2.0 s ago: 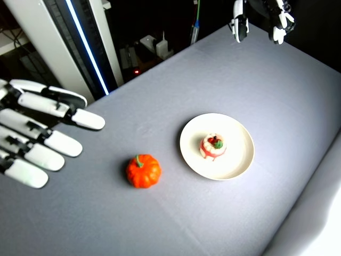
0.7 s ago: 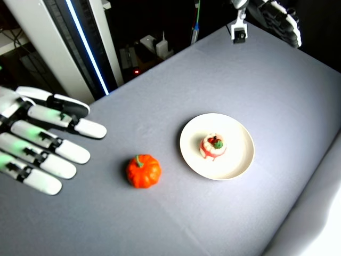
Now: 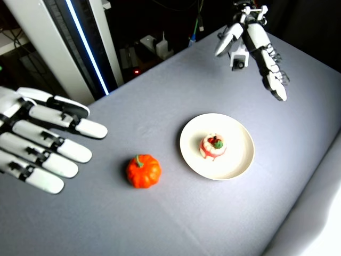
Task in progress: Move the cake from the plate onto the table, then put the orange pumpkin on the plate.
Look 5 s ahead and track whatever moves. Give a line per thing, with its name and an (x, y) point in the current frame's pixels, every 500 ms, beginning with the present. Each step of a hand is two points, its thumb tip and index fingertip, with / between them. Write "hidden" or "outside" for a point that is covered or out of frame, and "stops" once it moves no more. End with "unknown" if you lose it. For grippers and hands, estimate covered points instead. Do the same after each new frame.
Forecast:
small red and white cake: (213, 147) (213, 147) (213, 147) (213, 147) (213, 147) (213, 147) (213, 147) (213, 147) (217, 138) (222, 127) (232, 109)
left robot hand: (88, 114)/(106, 133) (90, 115)/(110, 134) (92, 116)/(115, 136) (93, 114)/(116, 135) (94, 112)/(118, 135) (96, 113)/(121, 134) (97, 112)/(123, 133) (97, 110)/(124, 131) (97, 110)/(125, 129) (97, 109)/(124, 132) (97, 111)/(123, 136)
right robot hand: (217, 55)/(272, 91) (223, 80)/(264, 113) (228, 105)/(257, 136) (218, 115)/(244, 149) (204, 119)/(229, 156) (197, 126)/(222, 164) (205, 132)/(227, 165) (202, 134)/(221, 163) (209, 130)/(221, 151) (214, 119)/(227, 139) (224, 102)/(238, 120)

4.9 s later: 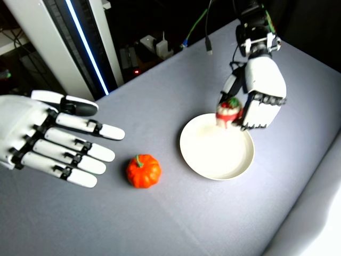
small red and white cake: (229, 113) (245, 95) (244, 89) (240, 93) (238, 97) stops
orange pumpkin: (143, 171) (143, 171) (143, 171) (143, 171) (143, 171) (143, 171) (143, 171) (144, 170) (146, 166) (147, 162) (148, 162)
left robot hand: (96, 110)/(123, 135) (98, 114)/(124, 140) (99, 112)/(125, 138) (99, 112)/(125, 138) (99, 112)/(125, 139) (99, 115)/(125, 144) (101, 129)/(128, 159) (114, 157)/(144, 190) (127, 156)/(158, 183) (134, 151)/(168, 175) (133, 144)/(172, 170)
right robot hand: (220, 105)/(235, 124) (238, 88)/(251, 105) (231, 87)/(250, 98) (231, 86)/(259, 104) (231, 82)/(270, 102) (230, 67)/(286, 82) (234, 47)/(299, 59) (230, 46)/(294, 60) (227, 48)/(293, 62) (225, 51)/(291, 65) (224, 53)/(291, 67)

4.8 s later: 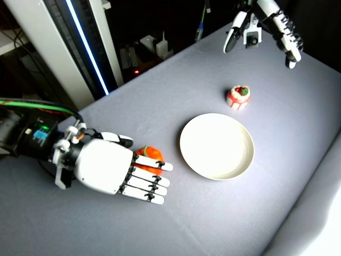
orange pumpkin: (148, 162) (149, 163) (150, 164) (152, 166) (157, 158) (164, 136) (174, 129) (186, 132) (194, 138) (192, 154) (188, 146)
left robot hand: (132, 142)/(171, 167) (136, 146)/(173, 174) (140, 149)/(174, 182) (144, 151)/(170, 187) (147, 143)/(166, 176) (153, 124)/(175, 154) (161, 119)/(185, 149) (171, 122)/(197, 153) (179, 126)/(206, 159) (179, 139)/(203, 174) (176, 134)/(201, 162)
right robot hand: (225, 52)/(290, 67) (224, 53)/(291, 68) (223, 55)/(290, 69) (222, 56)/(289, 70) (222, 57)/(287, 72) (221, 59)/(285, 75) (219, 61)/(280, 75) (214, 63)/(272, 71) (211, 64)/(265, 68) (212, 66)/(263, 69) (214, 70)/(262, 71)

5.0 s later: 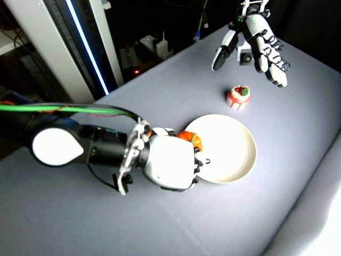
orange pumpkin: (188, 146) (193, 119) hidden hidden (196, 107) (200, 107) (204, 114) (201, 126) (203, 133) (227, 125) (227, 125)
left robot hand: (176, 134)/(201, 162) (182, 110)/(207, 121) (184, 98)/(210, 101) (183, 98)/(212, 97) (181, 101)/(215, 97) (180, 107)/(222, 99) (181, 115)/(231, 106) (180, 116)/(239, 111) (177, 112)/(245, 112) (173, 109)/(240, 109) (131, 108)/(202, 115)
right robot hand: (214, 70)/(262, 71) (213, 70)/(262, 73) (213, 70)/(262, 73) (210, 69)/(261, 72) (207, 65)/(259, 67) (205, 63)/(258, 62) (205, 64)/(256, 63) (205, 64)/(256, 64) (203, 63)/(259, 63) (203, 64)/(259, 61) (210, 60)/(269, 62)

